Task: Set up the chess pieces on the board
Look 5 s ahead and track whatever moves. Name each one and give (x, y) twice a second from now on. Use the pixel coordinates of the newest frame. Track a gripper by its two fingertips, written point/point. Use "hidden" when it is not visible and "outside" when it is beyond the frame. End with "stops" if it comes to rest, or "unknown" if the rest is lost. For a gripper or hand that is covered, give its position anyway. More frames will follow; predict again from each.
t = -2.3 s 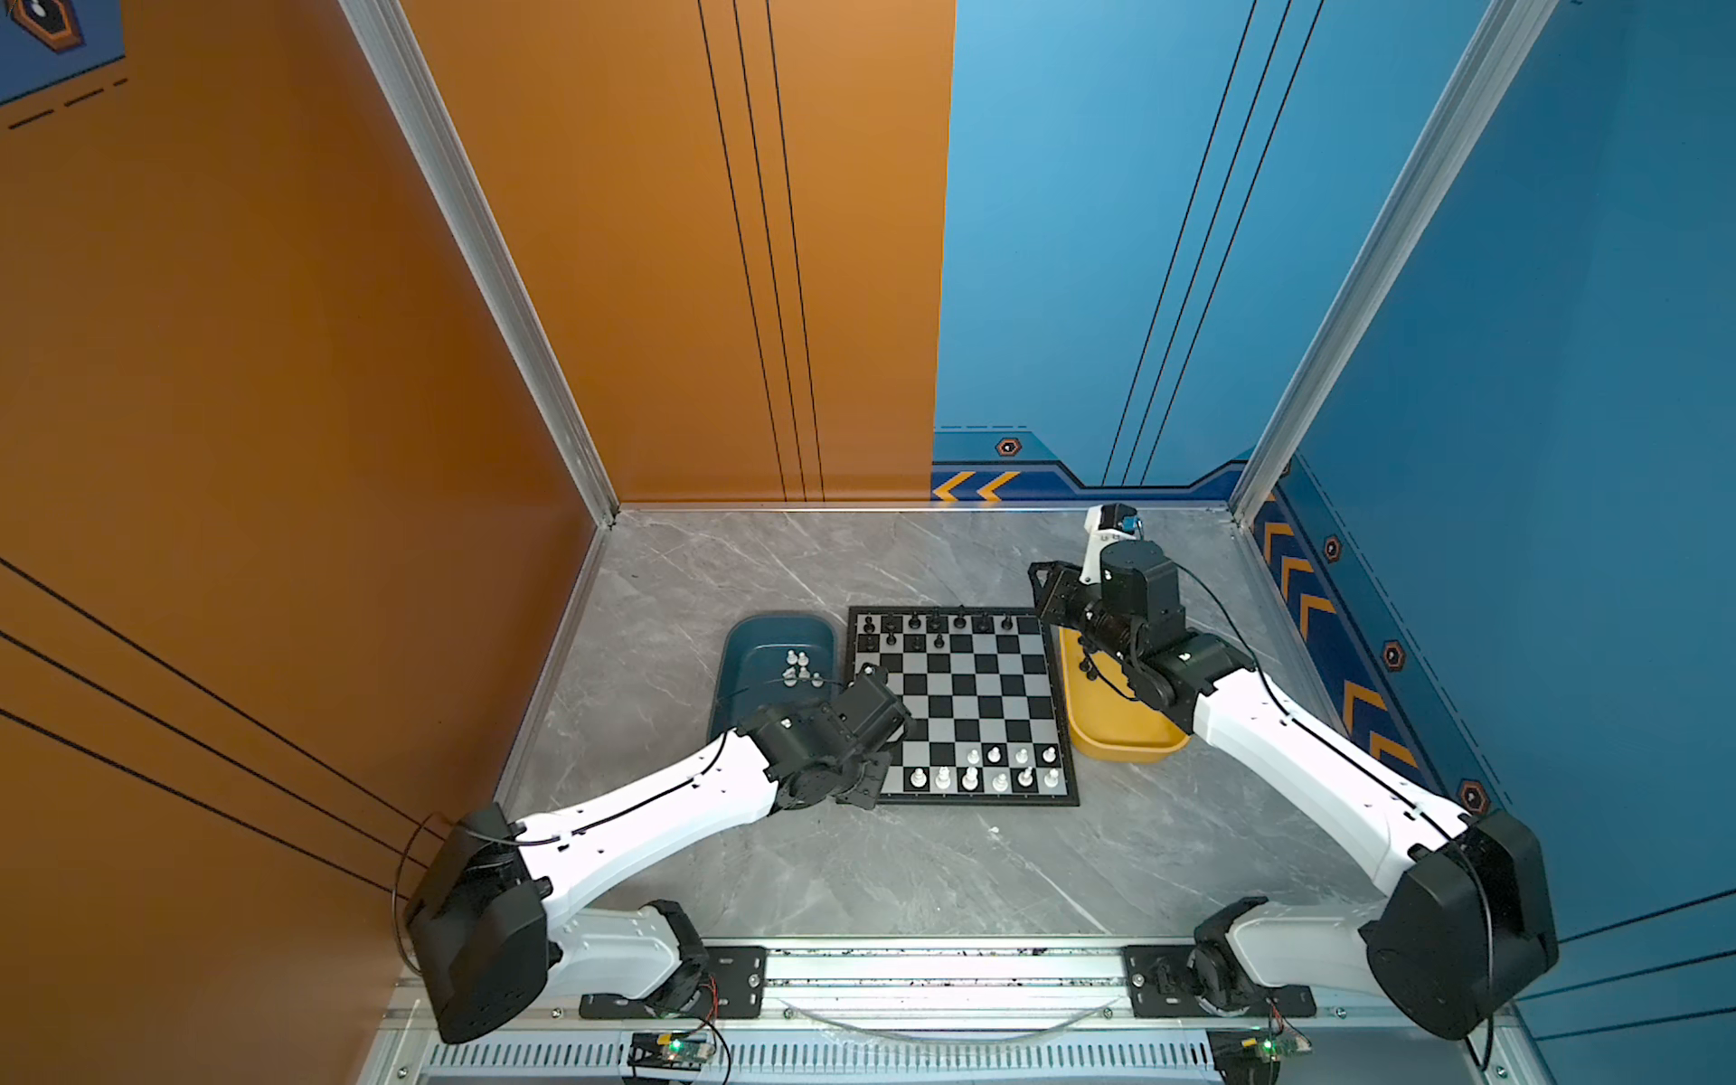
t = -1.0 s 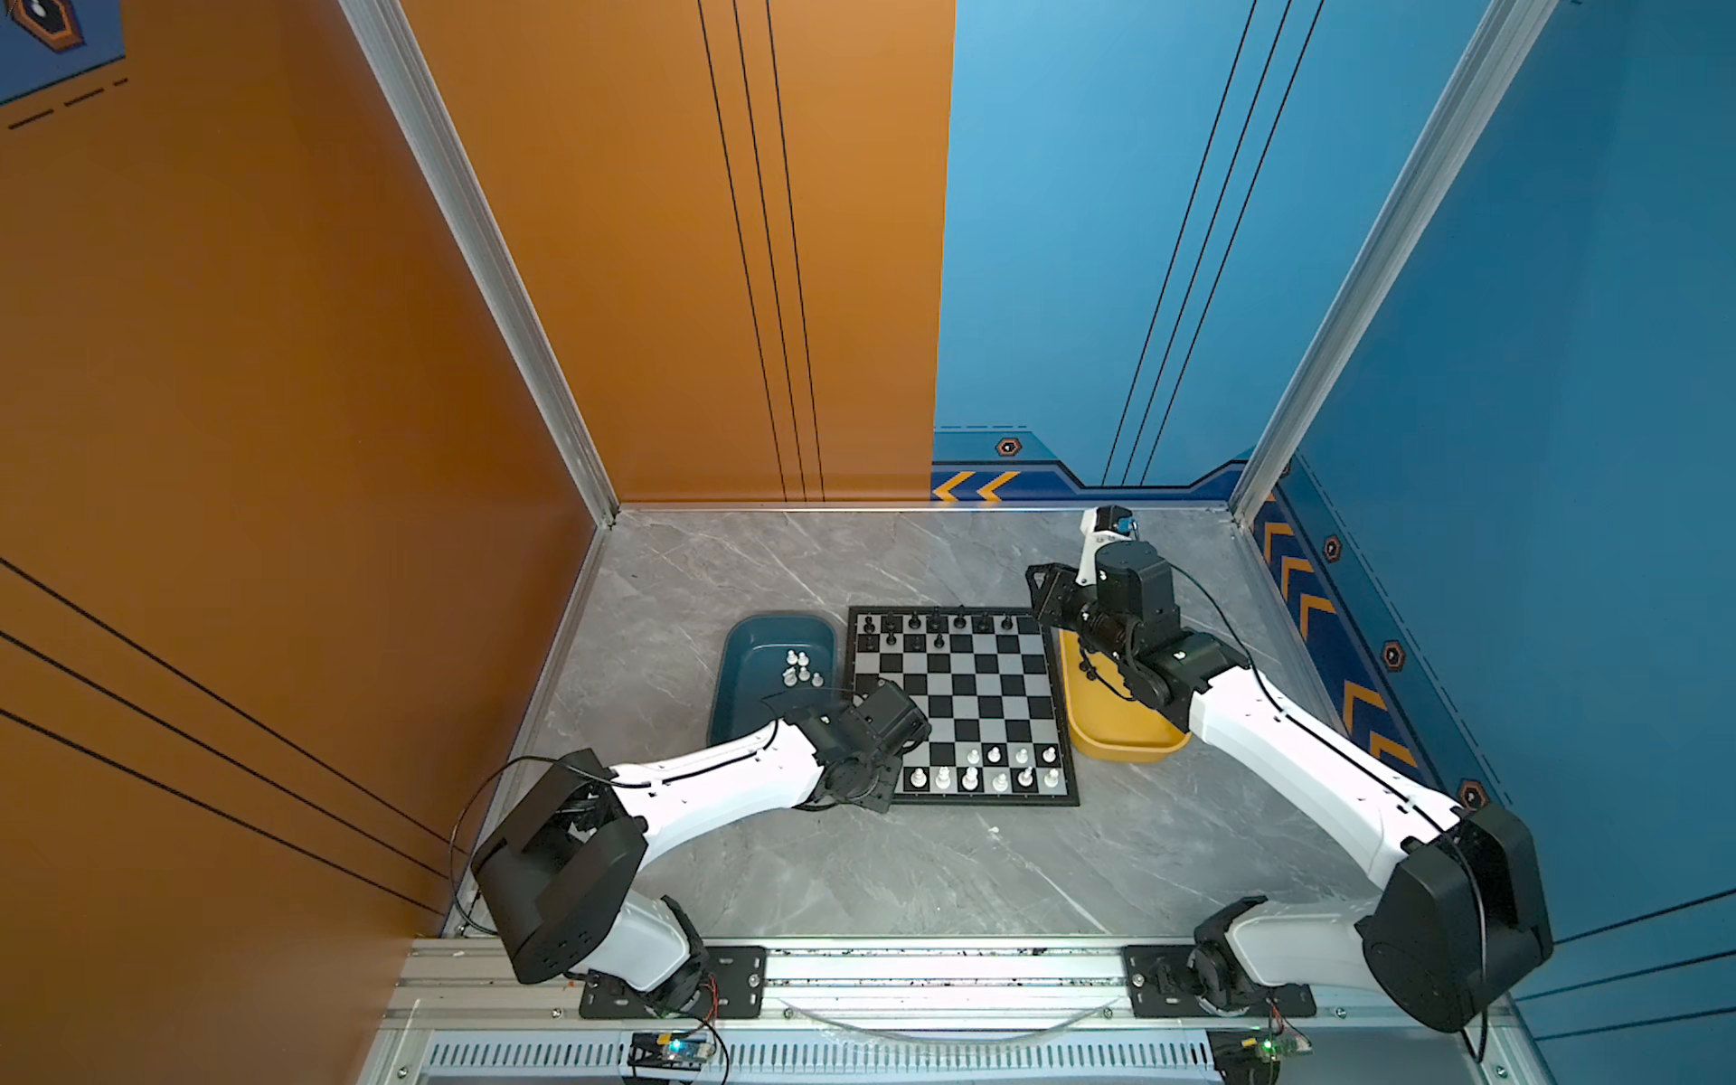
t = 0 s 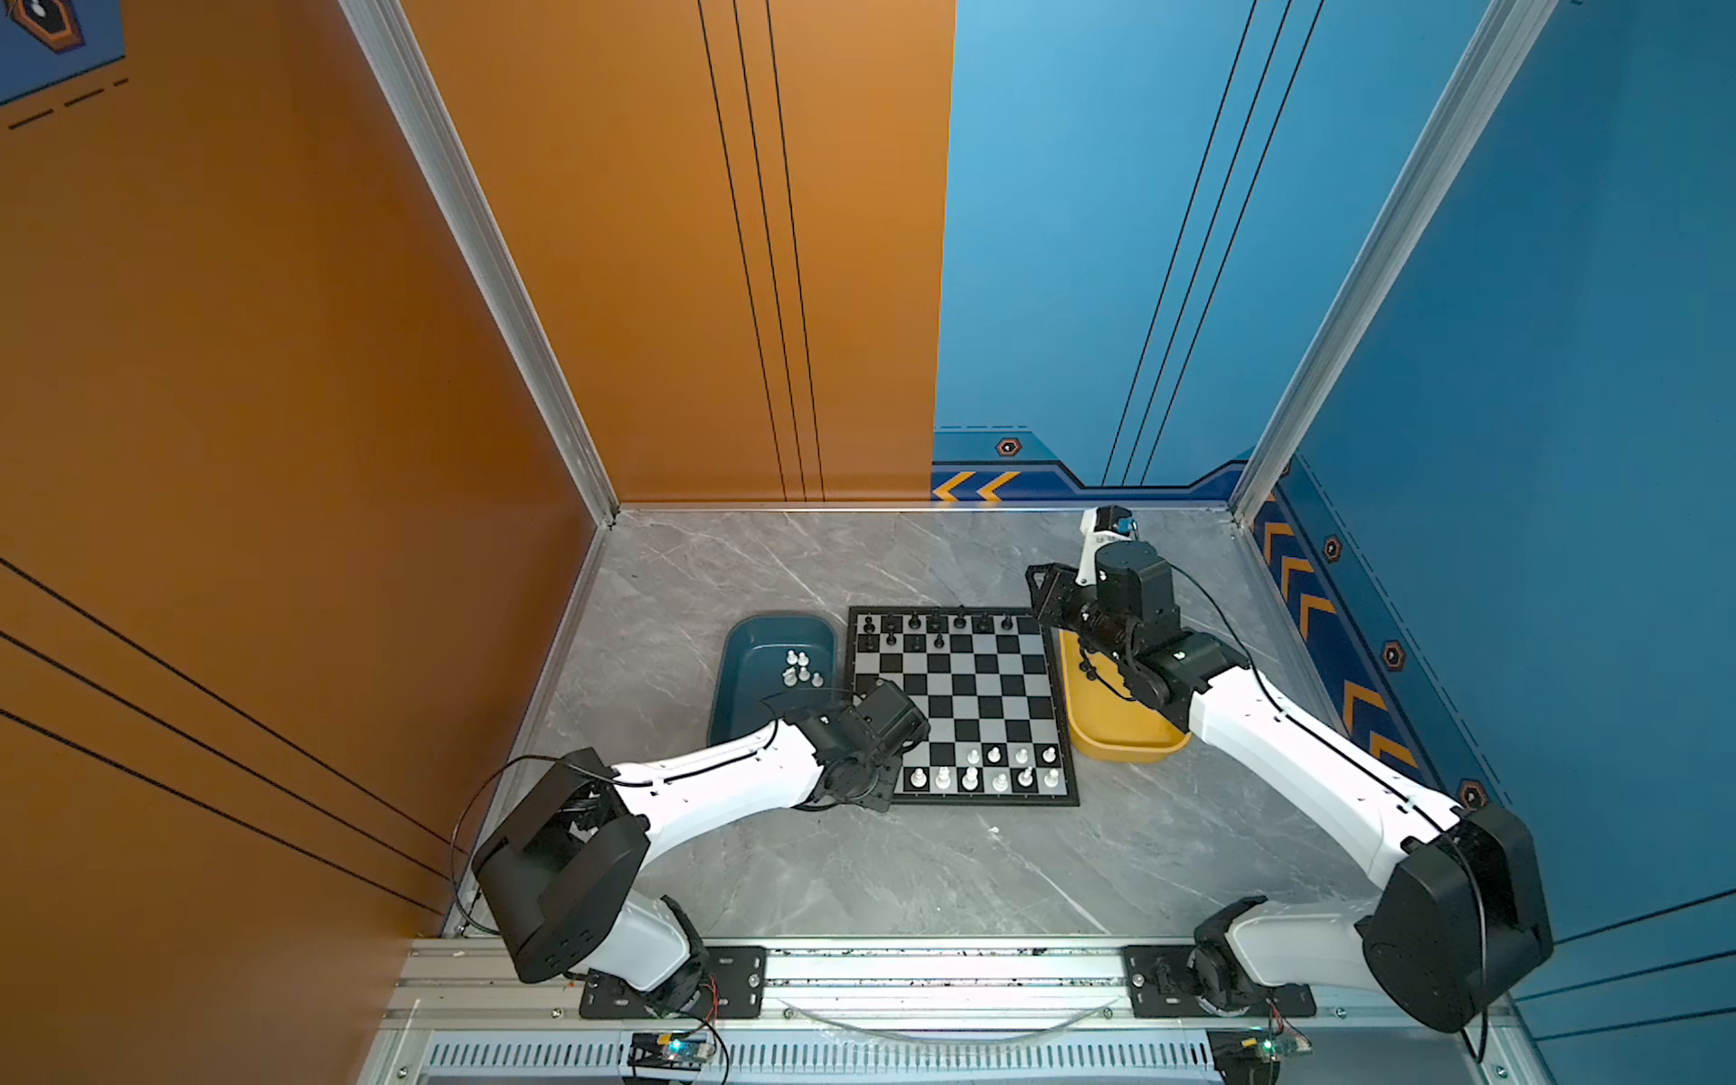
robot's left gripper: (862, 777)/(868, 779) (859, 780)/(869, 784) (856, 783)/(870, 788) (846, 749)/(872, 757) (748, 692)/(783, 692) (748, 683)/(778, 683) (770, 681)/(794, 681) (769, 671)/(792, 672) stops

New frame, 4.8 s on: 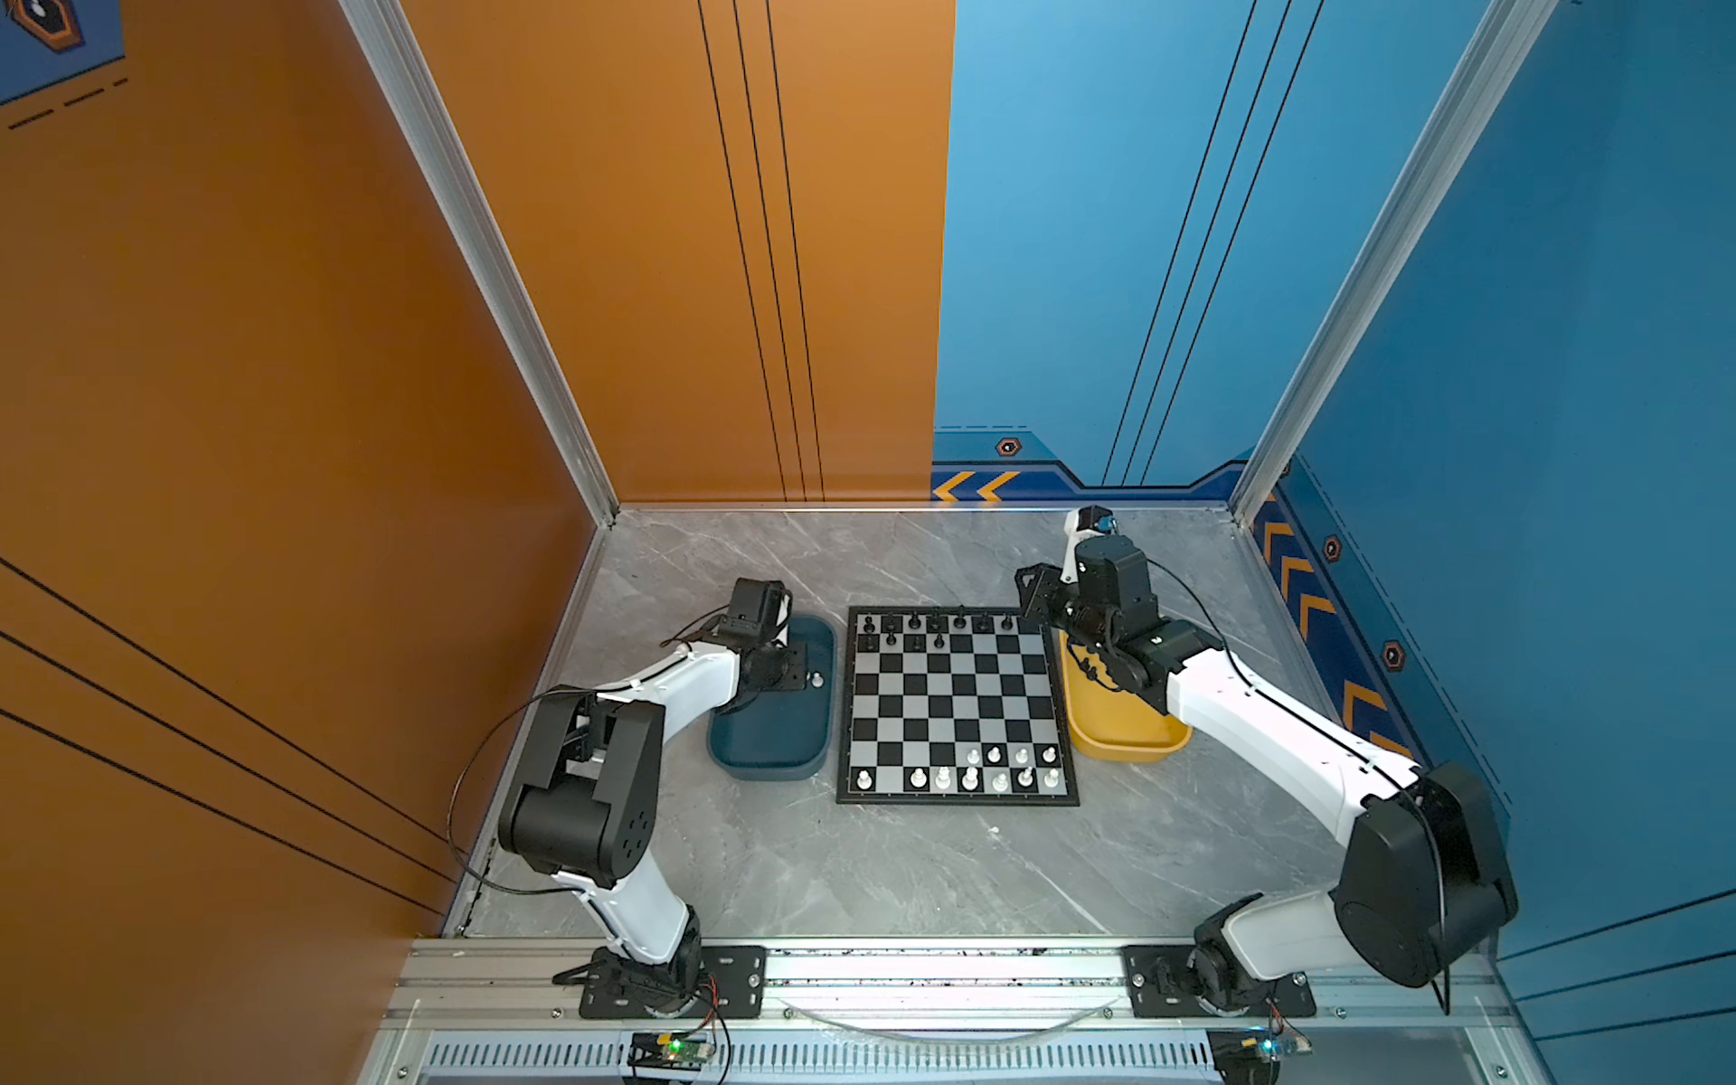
robot's left gripper: (782, 668)/(801, 668) (783, 672)/(799, 672) (786, 673)/(797, 673) (792, 676)/(800, 676) (792, 670)/(796, 670) (831, 661)/(835, 661) (877, 744)/(880, 746) (885, 776)/(889, 778) stops

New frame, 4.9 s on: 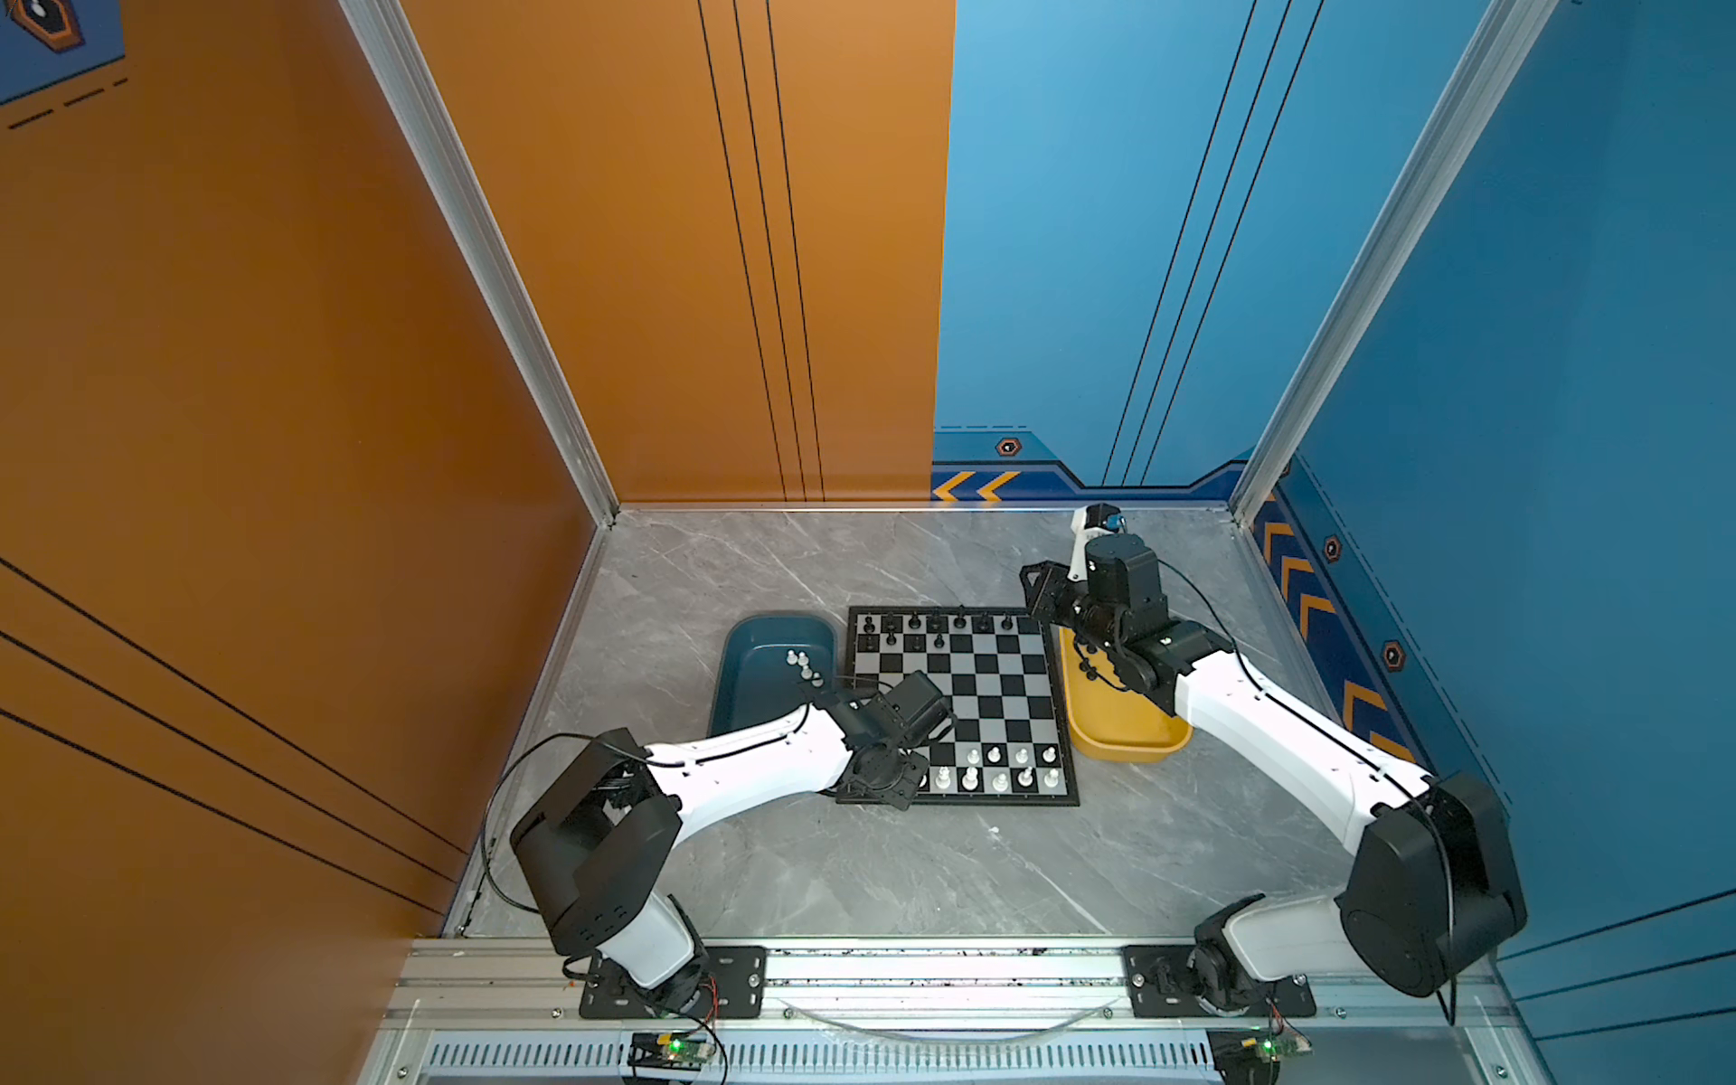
robot's left gripper: (890, 777)/(893, 778) (893, 774)/(896, 776) (890, 774)/(898, 779) (887, 772)/(902, 781) (900, 706)/(921, 716) (854, 563)/(888, 572) (824, 584)/(856, 589) (838, 588)/(869, 593) stops
robot's right gripper: (1023, 572)/(1039, 576) (1023, 572)/(1039, 577) (1023, 572)/(1039, 577) (1023, 572)/(1039, 577) (1026, 574)/(1043, 579) (1101, 574)/(1122, 579) (1090, 603)/(1112, 606) (1105, 620)/(1128, 624) (1107, 632)/(1127, 636) stops

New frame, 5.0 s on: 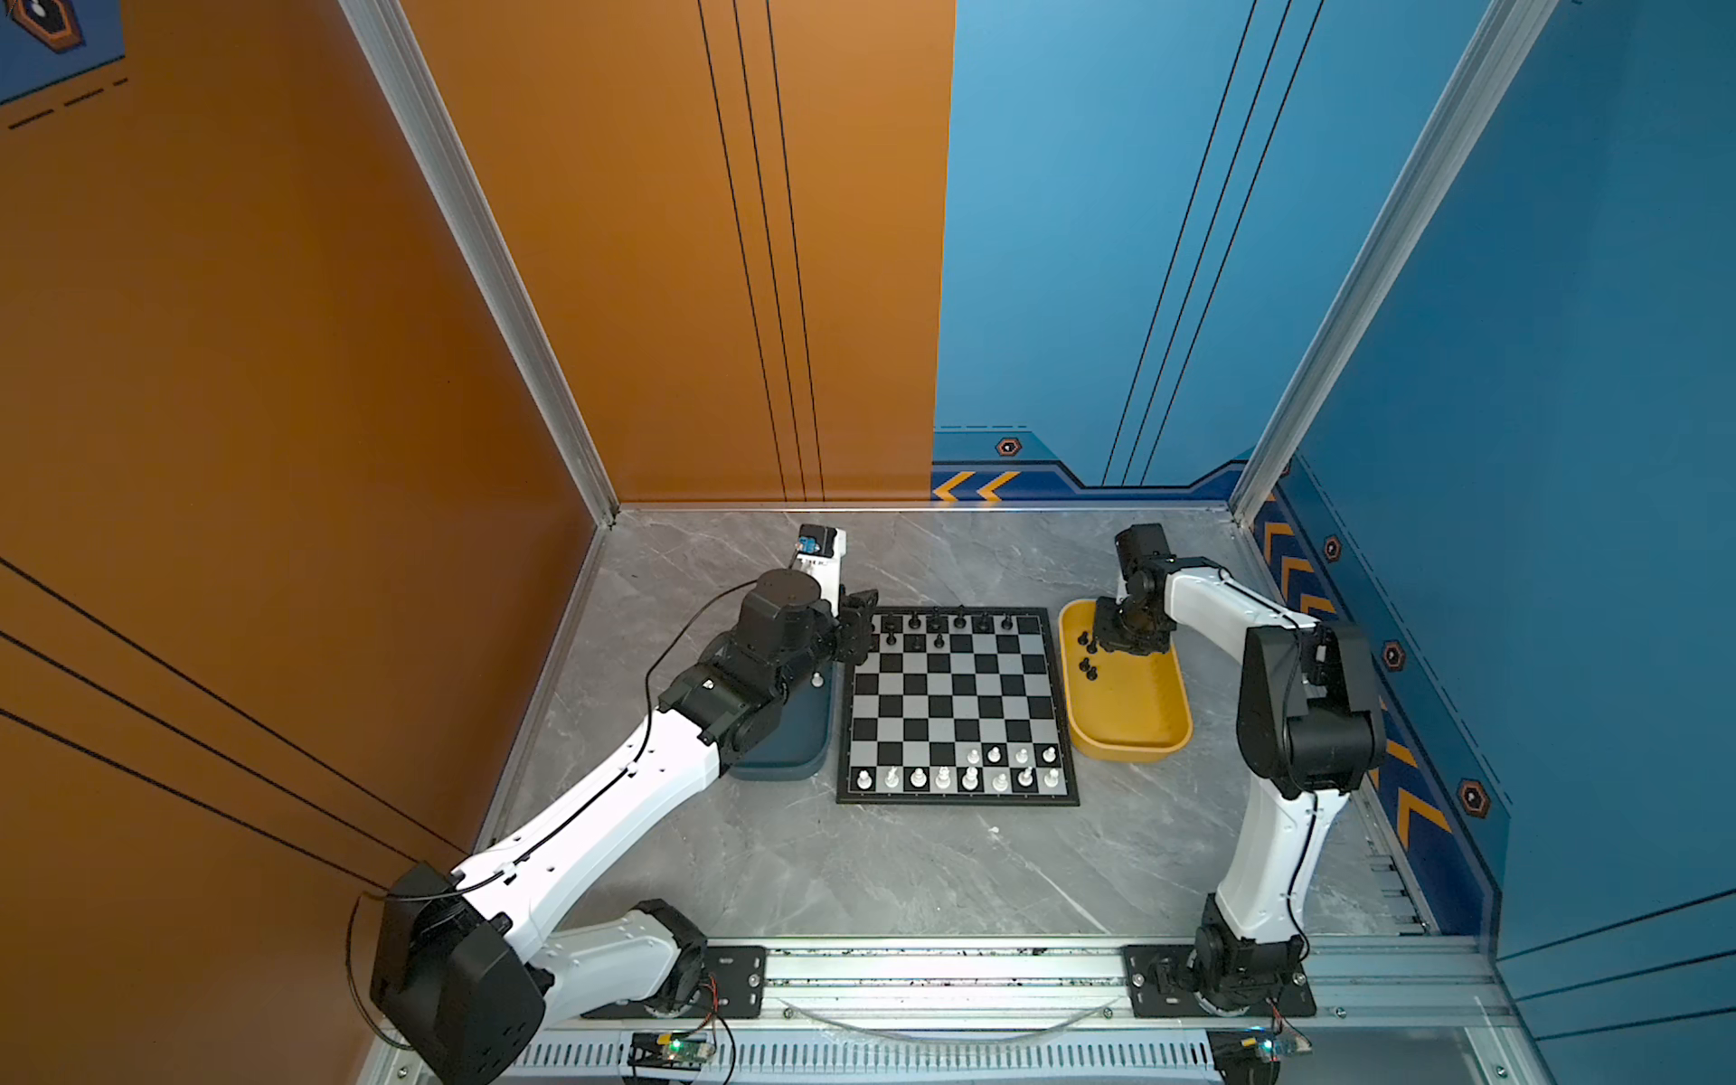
robot's right gripper: (1106, 643)/(1120, 645) (1107, 642)/(1120, 644) (1109, 642)/(1117, 644) (1111, 642)/(1116, 644) (1107, 618)/(1113, 618) (1042, 603)/(1048, 602) (1031, 612)/(1037, 611) stops

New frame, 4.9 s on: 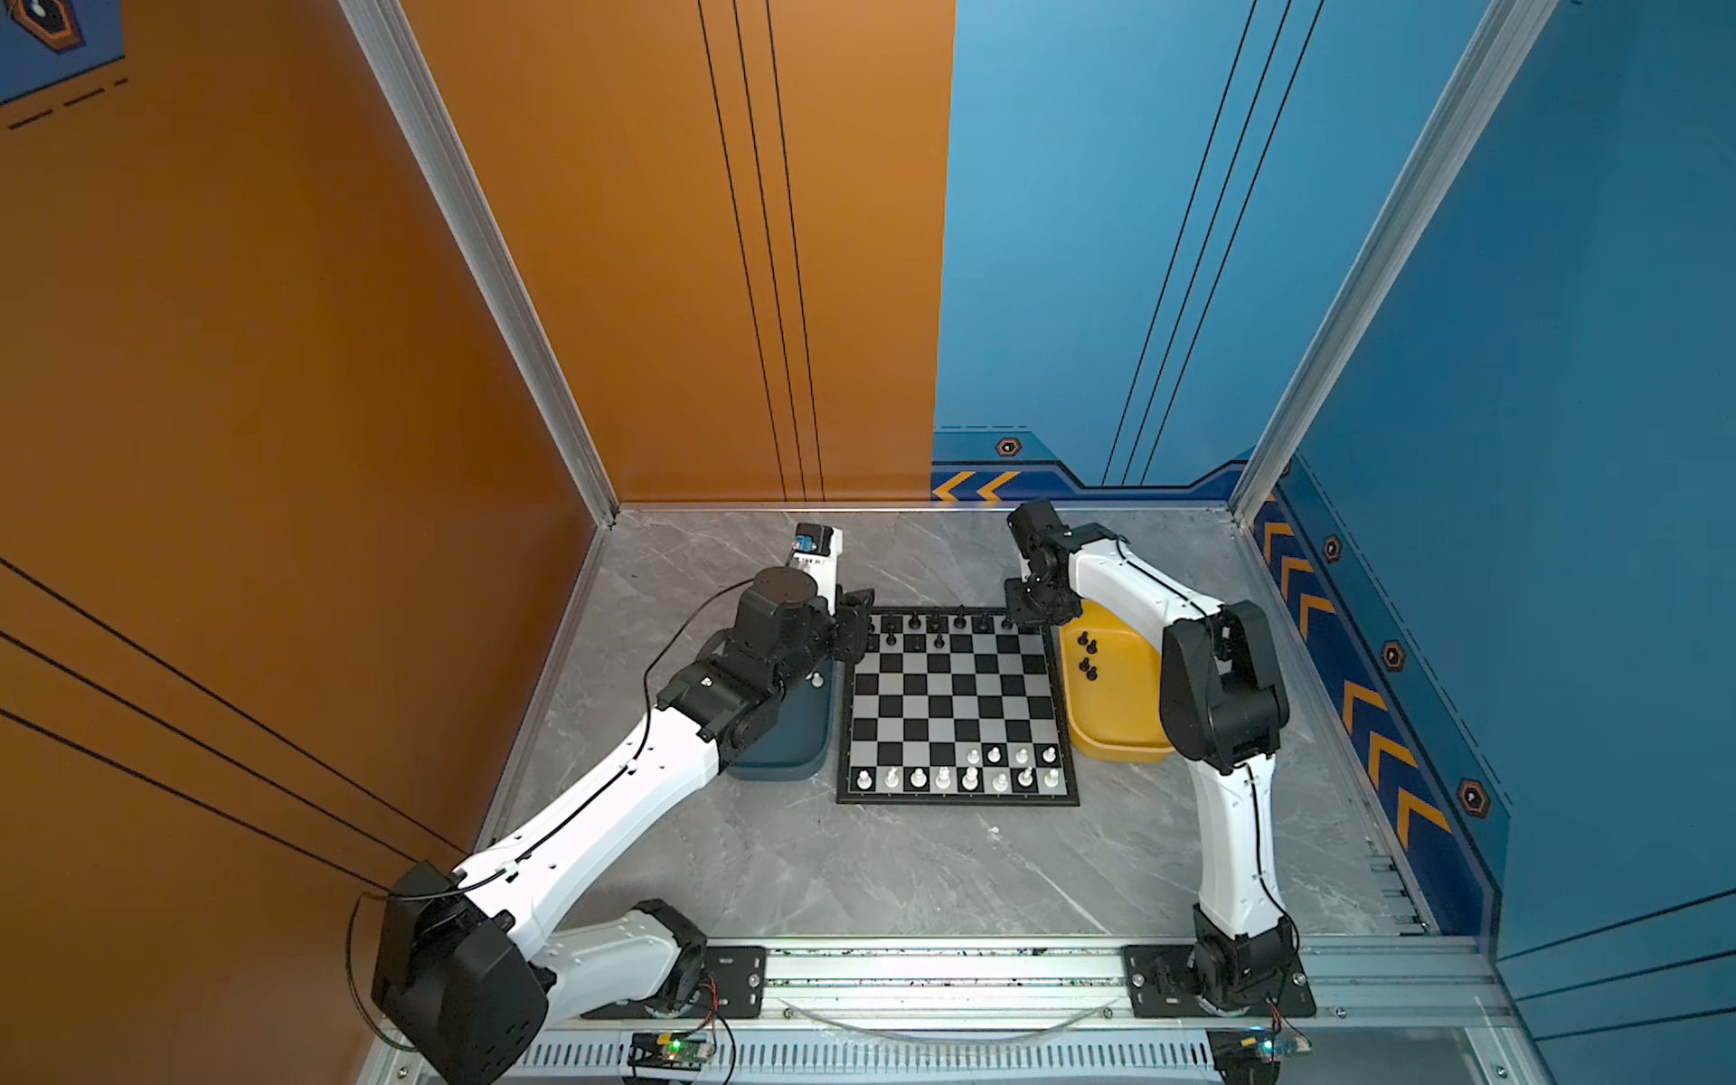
robot's right gripper: (1026, 618)/(1037, 617) (1024, 619)/(1037, 618) (1024, 614)/(1040, 612) (1075, 585)/(1094, 584) (1113, 659)/(1128, 661) (1096, 667)/(1110, 670) (1092, 668)/(1107, 671) stops

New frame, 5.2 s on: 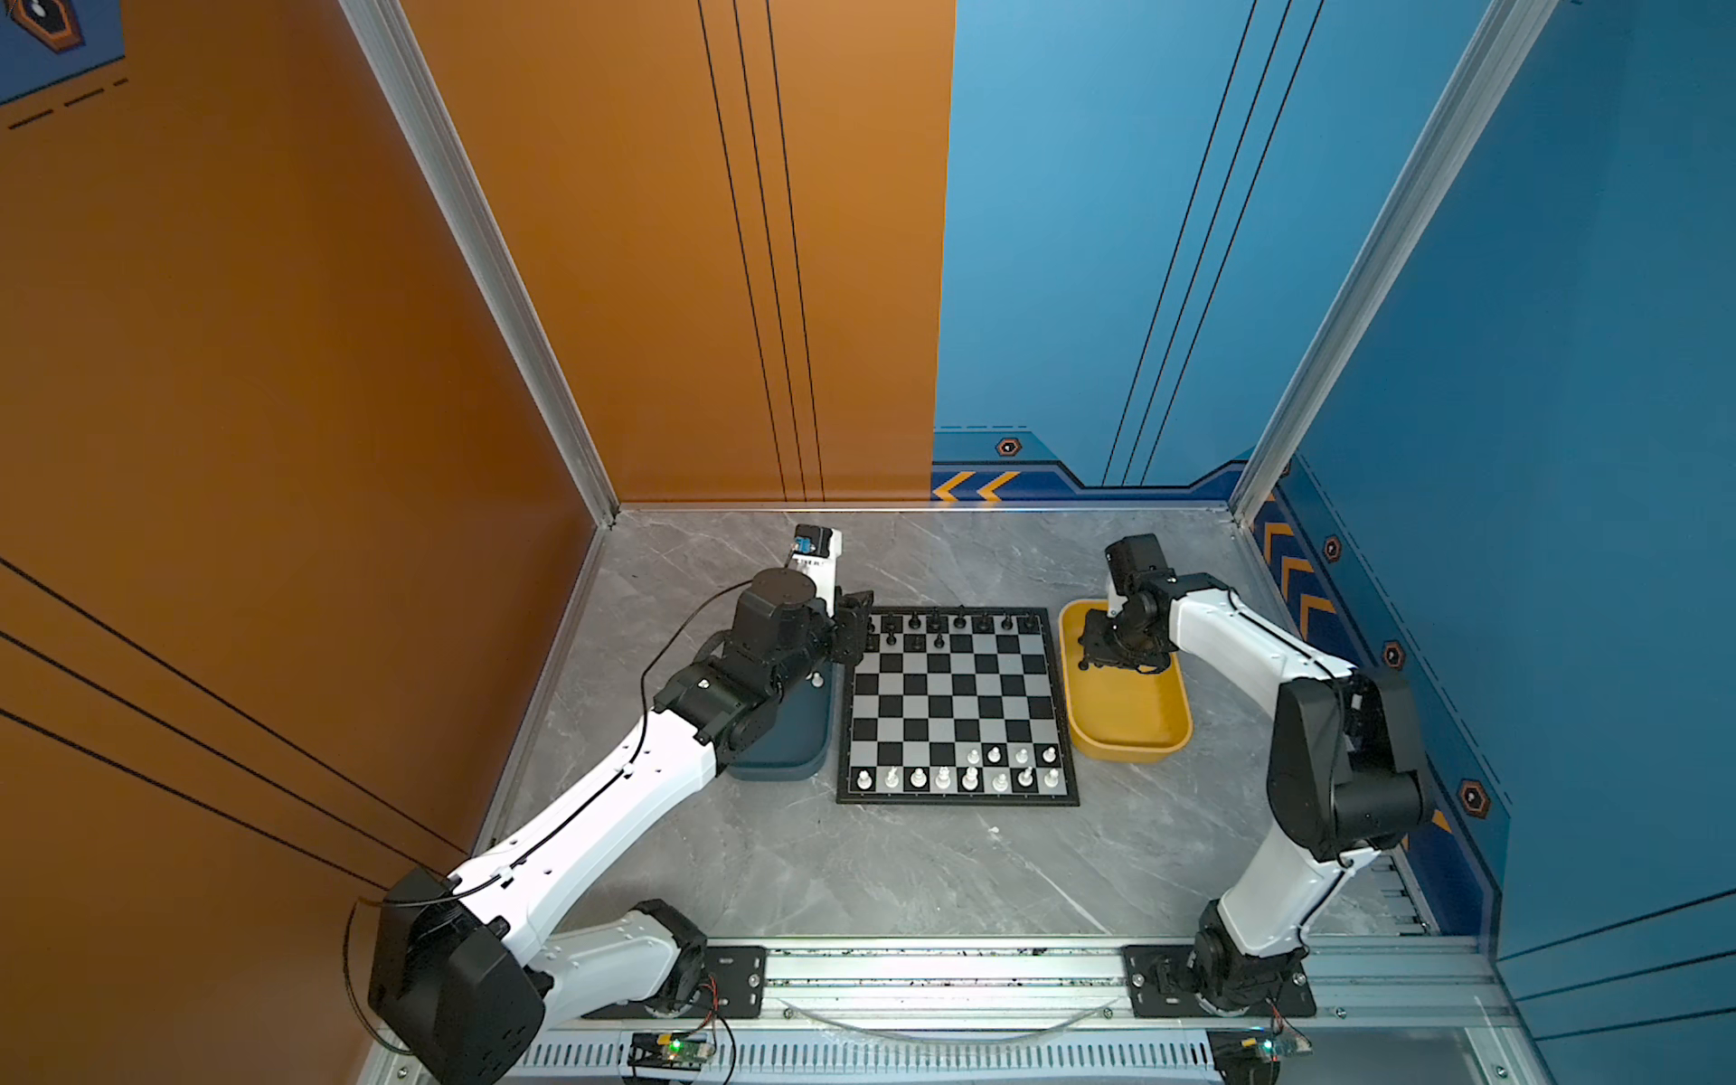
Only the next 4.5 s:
robot's right gripper: (1099, 655)/(1103, 656) (1049, 619)/(1052, 619) (976, 635)/(979, 635) (962, 640)/(965, 639) (958, 634)/(961, 634) (962, 635)/(965, 634) (957, 637)/(969, 634) (959, 641)/(974, 637) (1004, 619)/(1025, 615) (1097, 647)/(1115, 650)

